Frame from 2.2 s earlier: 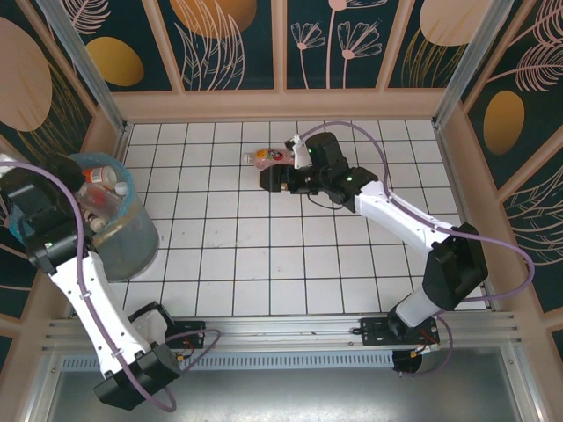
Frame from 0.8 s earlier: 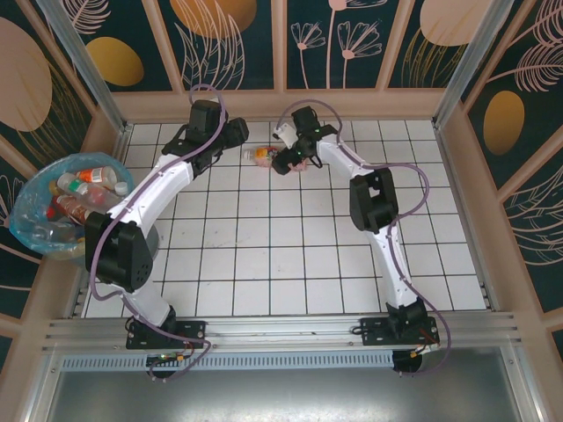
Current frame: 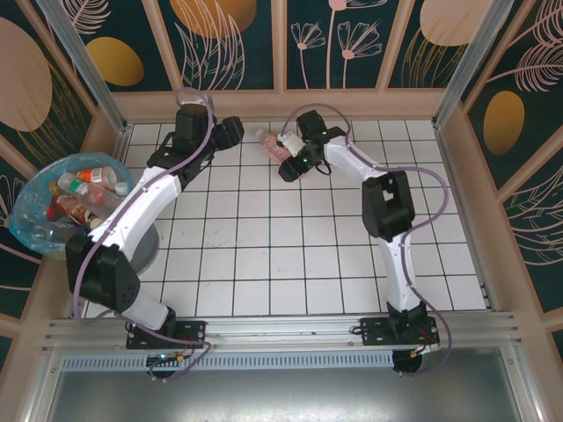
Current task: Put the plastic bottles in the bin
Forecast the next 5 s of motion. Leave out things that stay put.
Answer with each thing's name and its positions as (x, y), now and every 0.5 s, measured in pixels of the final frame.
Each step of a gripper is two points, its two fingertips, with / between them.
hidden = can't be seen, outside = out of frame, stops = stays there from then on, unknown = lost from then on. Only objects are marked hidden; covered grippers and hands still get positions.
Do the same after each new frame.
pink plastic bottle: (279, 152) (268, 152) (257, 151) (220, 155) (110, 171) (77, 195) (75, 203) (82, 205) stops
orange-label bottle: (93, 178) (93, 178) (93, 178) (93, 178) (93, 178) (93, 178) (93, 178) (93, 176) (92, 173) (90, 170) (87, 167)
robot's left gripper: (214, 131)/(236, 124) (210, 105)/(230, 97) (242, 121)/(247, 119) (185, 88)/(190, 86) (28, 118)/(39, 111) (9, 171)/(22, 162) (31, 163)/(43, 156) (29, 158)/(40, 150) (29, 175)/(38, 167) (10, 182)/(36, 153) (3, 160)/(12, 150)
robot's right gripper: (284, 175)/(296, 164) (272, 182)/(281, 168) (264, 194)/(269, 178) (258, 185)/(269, 161) (256, 177)/(270, 153) (239, 191)/(252, 169) (230, 205)/(242, 182) (232, 205)/(245, 182) stops

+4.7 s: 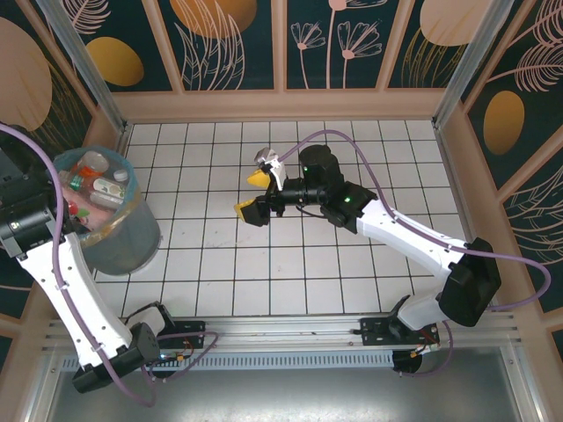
orange-label bottle: (89, 169) (86, 165) (81, 160) (77, 158) (77, 157) (77, 157) (77, 157) (77, 157) (77, 157) (73, 157) (68, 158)
robot's left gripper: outside/(10, 140) (45, 185)/(51, 178) (60, 194)/(63, 189) (50, 183)/(58, 175) (19, 130)/(33, 119) (171, 94)/(184, 91) (205, 177)/(224, 179) (162, 197)/(183, 195) (170, 192)/(191, 193) (161, 192)/(186, 191) (153, 191)/(184, 187)
robot's right gripper: (236, 208)/(248, 183) (234, 209)/(247, 186) (225, 218)/(239, 197) (218, 217)/(232, 197) (228, 187)/(248, 173) (313, 139)/(338, 141) (358, 185)/(387, 188) (365, 192)/(394, 193) (375, 204)/(404, 204) (383, 191)/(411, 193) (385, 189)/(414, 195)

